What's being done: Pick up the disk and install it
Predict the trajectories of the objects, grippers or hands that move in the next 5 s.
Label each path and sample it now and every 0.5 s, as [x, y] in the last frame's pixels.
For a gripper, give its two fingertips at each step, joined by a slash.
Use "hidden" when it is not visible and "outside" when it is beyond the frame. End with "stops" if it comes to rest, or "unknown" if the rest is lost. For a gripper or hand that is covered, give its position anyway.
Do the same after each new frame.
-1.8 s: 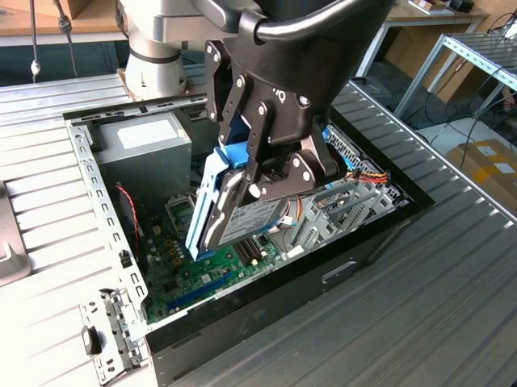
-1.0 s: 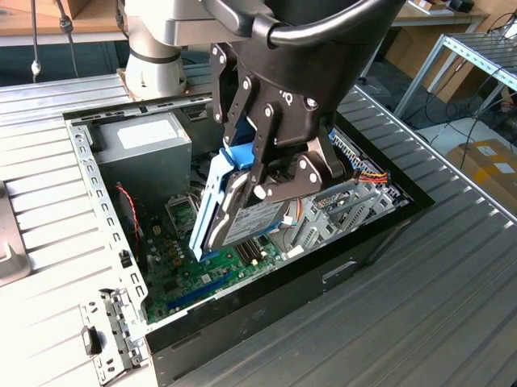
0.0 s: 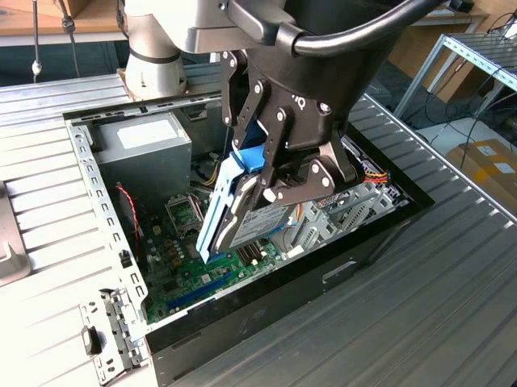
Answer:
hard disk in blue caddy: [263, 197] [266, 198] [270, 199] [273, 200] [276, 201] [279, 201] [283, 202] [288, 204] [290, 204] [293, 205] [296, 206]
gripper: [249, 179]/[265, 203] [252, 180]/[268, 203] [255, 181]/[271, 204] [258, 182]/[274, 205] [261, 183]/[278, 206] [265, 183]/[281, 207] [268, 184]/[285, 208] [273, 185]/[289, 209] [275, 186]/[292, 209] [277, 187]/[294, 210] [280, 188]/[297, 211]

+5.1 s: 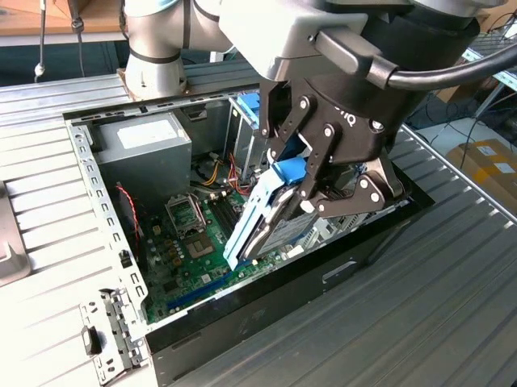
hard disk in blue caddy: [296, 206] [300, 207] [304, 206] [310, 203] [315, 200] [321, 197] [326, 193] [334, 190] [344, 186] [355, 181] [364, 178]
gripper: [281, 188]/[298, 211] [284, 188]/[301, 212] [287, 188]/[304, 212] [290, 187]/[307, 211] [293, 183]/[311, 207] [303, 178]/[320, 201] [311, 175]/[328, 197] [319, 171]/[336, 193] [329, 167]/[347, 189] [341, 163]/[358, 184] [350, 160]/[367, 180]

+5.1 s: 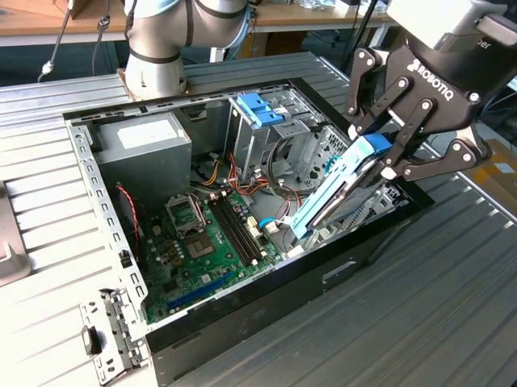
hard disk in blue caddy: [367, 177] [375, 173] [382, 168] [389, 163] [388, 158] [386, 154] [384, 149] [383, 147] [381, 147] [383, 144] [386, 140]
gripper: [351, 160]/[368, 180] [360, 157]/[377, 176] [371, 153]/[387, 172] [376, 148]/[392, 166] [376, 141]/[392, 159] [375, 136]/[390, 152] [373, 133]/[388, 149] stops

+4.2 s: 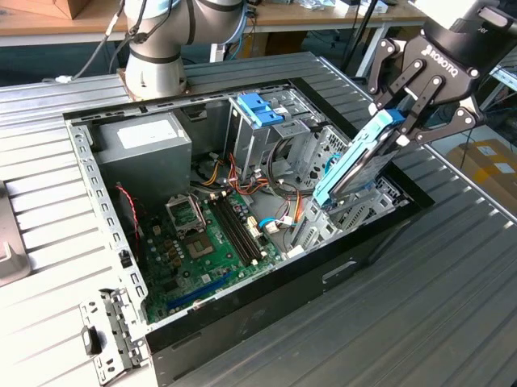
hard disk in blue caddy: [380, 147] [384, 143] [388, 138] [391, 134] [395, 130] [398, 131] [401, 134] [403, 138] stops
gripper: [371, 132]/[386, 148] [371, 134]/[385, 149] [372, 132]/[386, 148] [383, 119]/[398, 135] [386, 113]/[402, 129] [388, 114]/[404, 130] [392, 119]/[408, 135] [393, 122]/[409, 138] stops

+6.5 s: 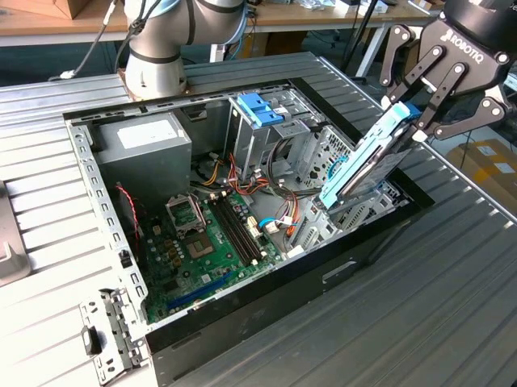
gripper: [384, 129]/[401, 146] [382, 130]/[399, 147] [376, 131]/[392, 148] [373, 131]/[389, 147] [379, 129]/[395, 146] [387, 126]/[403, 142] [392, 124]/[408, 140] [392, 124]/[408, 140] [391, 126]/[407, 142] [389, 128]/[405, 143] [385, 130]/[401, 146]

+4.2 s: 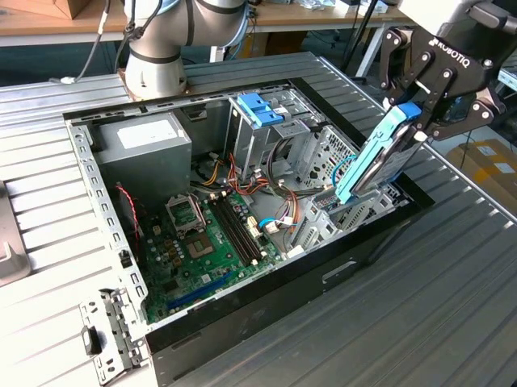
hard disk in blue caddy: [399, 143] [395, 146] [391, 148] [389, 150] [386, 151] [382, 150] [376, 145] [371, 140] stops
gripper: [390, 127]/[406, 143] [387, 128]/[403, 144] [383, 131]/[399, 147] [380, 134]/[395, 150] [376, 136]/[392, 152] [374, 135]/[390, 151] [369, 130]/[385, 146] [361, 123]/[376, 138] stops

